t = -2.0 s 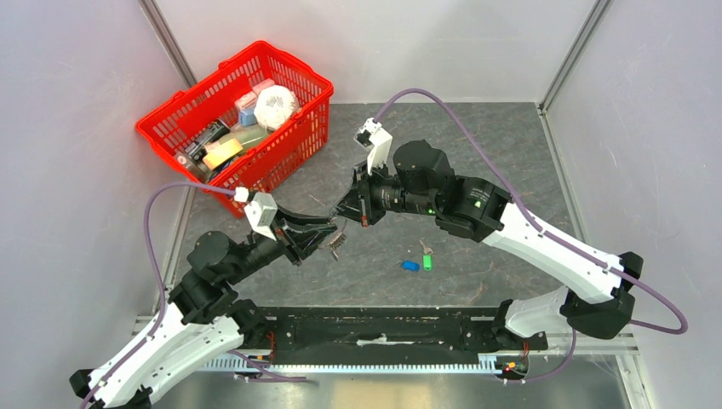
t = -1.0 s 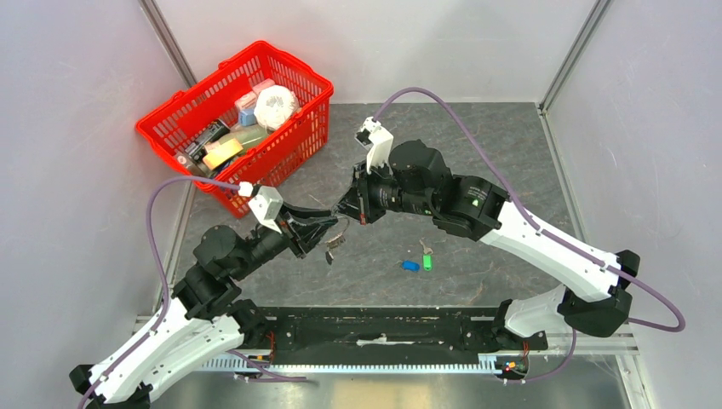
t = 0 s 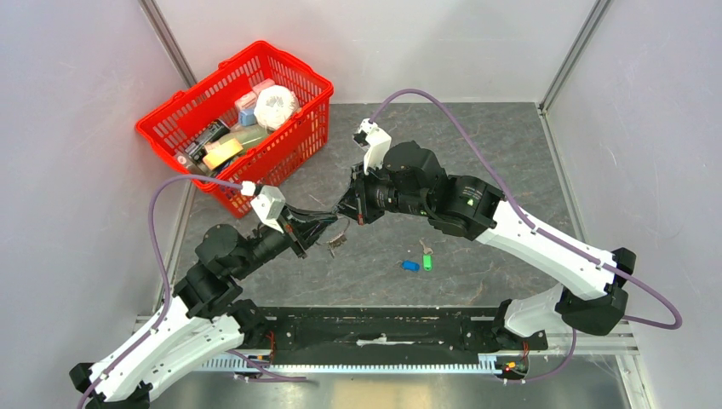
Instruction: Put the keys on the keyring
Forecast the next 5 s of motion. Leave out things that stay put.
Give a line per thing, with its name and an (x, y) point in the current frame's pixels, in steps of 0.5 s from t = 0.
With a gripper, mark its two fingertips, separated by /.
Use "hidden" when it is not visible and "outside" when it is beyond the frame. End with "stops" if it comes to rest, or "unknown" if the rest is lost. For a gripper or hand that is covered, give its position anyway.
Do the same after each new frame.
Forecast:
robot's right gripper: (334, 208)/(334, 208) (334, 208)/(334, 208) (331, 209)/(334, 207) (359, 207)/(366, 203) (399, 243)/(408, 241) (396, 258)/(407, 252) (390, 257)/(400, 251) (391, 260)/(401, 255) (395, 264)/(402, 261) stops

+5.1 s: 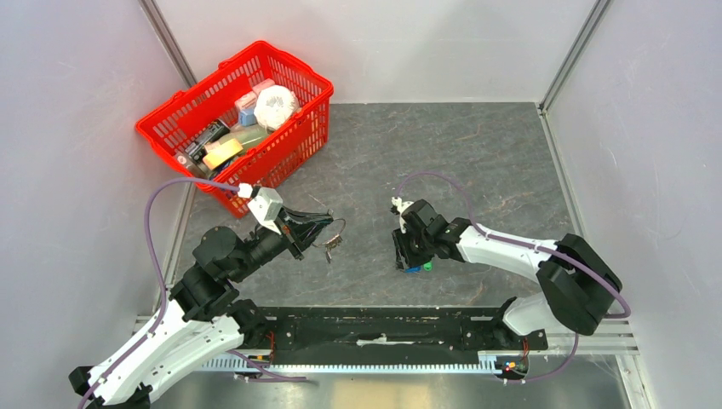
key with blue tag: (411, 267) (411, 267) (411, 267) (409, 266) (397, 258) (372, 243) (364, 240) hidden hidden hidden hidden
robot's right gripper: (398, 266)/(405, 263) (399, 267)/(405, 265) (399, 266)/(402, 265) (400, 265)/(400, 265) (396, 252)/(396, 252) (370, 233)/(370, 233) (356, 234)/(356, 234) (341, 227)/(341, 227) (333, 218)/(333, 218) stops

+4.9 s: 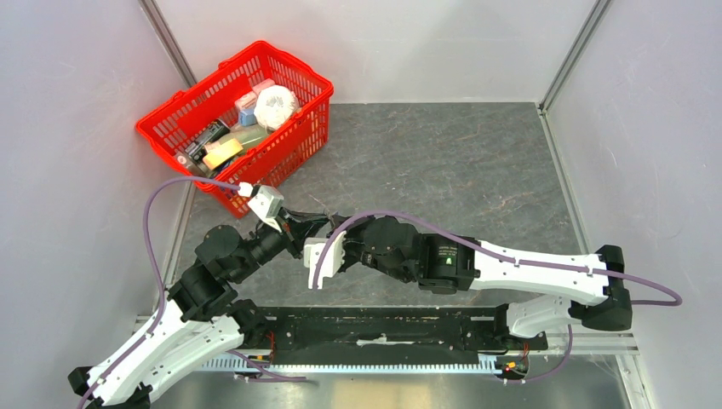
metal keyring with keys: hidden hidden hidden hidden hidden hidden (343, 228) hidden (367, 234) (365, 238) (367, 244)
key with blue tag: hidden hidden (336, 209) hidden hidden (358, 207) (362, 204) hidden hidden hidden hidden
robot's left gripper: (328, 215)/(328, 215) (328, 217)/(328, 217) (327, 216)/(327, 216) (329, 220)/(329, 220) (338, 225)/(338, 225) (342, 228)/(346, 235) (325, 211)/(339, 230) (310, 205)/(326, 219) stops
robot's right gripper: (332, 216)/(332, 216) (329, 216)/(329, 216) (329, 209)/(329, 209) (333, 211)/(333, 211) (341, 213)/(341, 213) (348, 207)/(348, 207) (354, 201)/(354, 201) (366, 200)/(366, 200) (369, 211)/(369, 211) (376, 224)/(376, 224) (389, 233)/(390, 232)

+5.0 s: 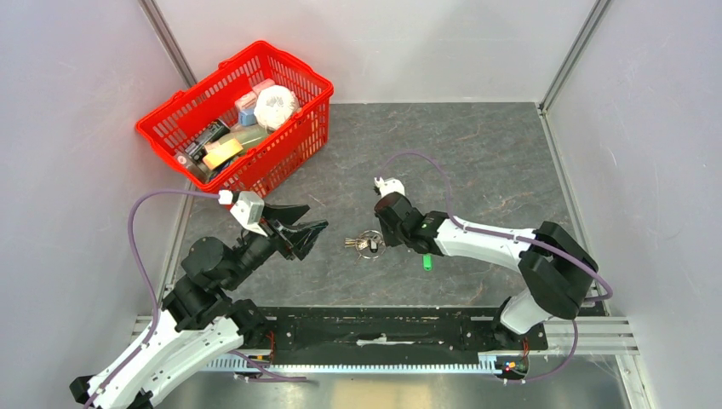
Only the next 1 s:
robot's right gripper: (388, 232)/(388, 232) (379, 228)/(407, 220) (393, 201)/(424, 192)

